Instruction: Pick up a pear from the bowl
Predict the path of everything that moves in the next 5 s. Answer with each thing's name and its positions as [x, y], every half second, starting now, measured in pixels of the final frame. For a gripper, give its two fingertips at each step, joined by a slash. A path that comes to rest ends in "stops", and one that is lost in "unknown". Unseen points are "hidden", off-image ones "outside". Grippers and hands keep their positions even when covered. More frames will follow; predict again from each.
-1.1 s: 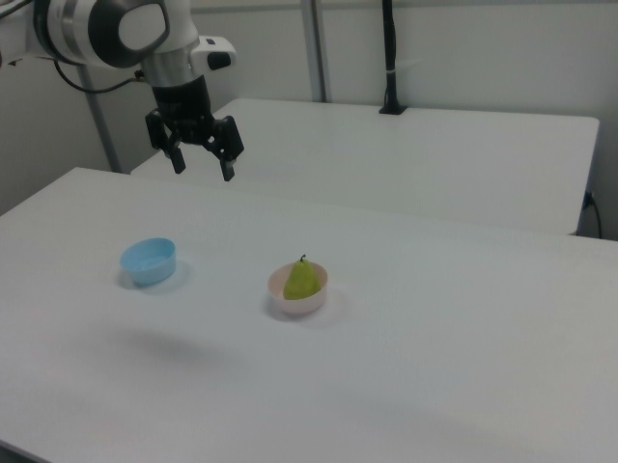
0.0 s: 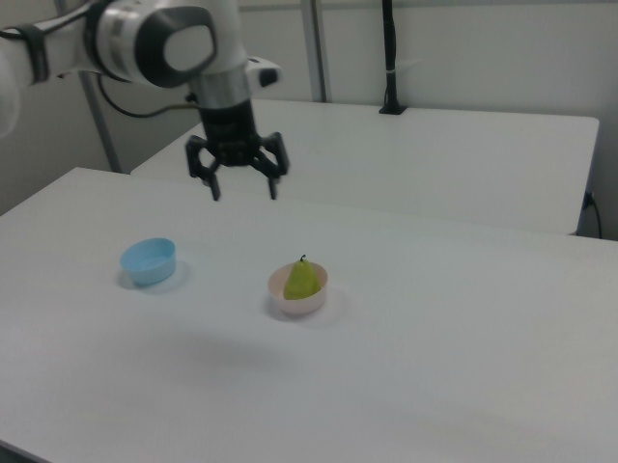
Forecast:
green pear: [301, 284] [301, 284] [301, 284] [301, 284] [301, 284] [301, 284] [299, 284] [287, 259] [274, 232] [261, 204] [293, 215]
robot gripper: [216, 200]/[274, 199] [244, 220]/[299, 220] [272, 241]/[324, 241] [282, 257]/[331, 257] [280, 270]/[325, 270] [280, 279]/[320, 280] [283, 284]/[315, 285] [271, 259]/[304, 260] [257, 230]/[291, 233] [243, 202]/[279, 205] [276, 213]/[312, 217]

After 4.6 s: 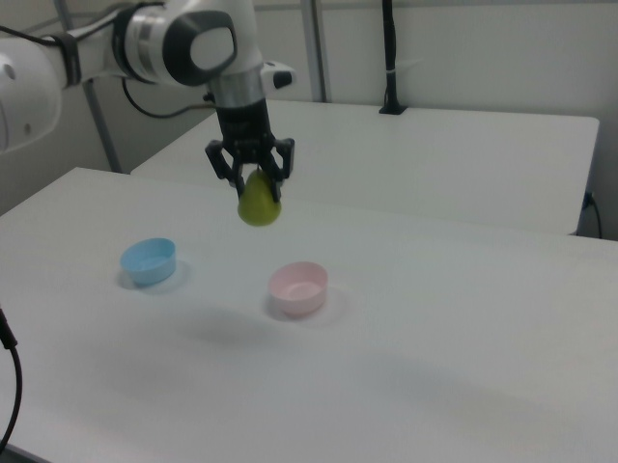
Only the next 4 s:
green pear: [259, 201] [299, 217] [339, 234] [401, 291] [412, 328] [419, 361] stops
robot gripper: [241, 198]/[277, 202] [281, 215]/[318, 219] [321, 233]/[359, 237] [382, 291]/[422, 294] [393, 324]/[432, 329] [397, 349]/[436, 356] [361, 304]/[406, 311] [324, 259]/[376, 267] [304, 234]/[359, 242]

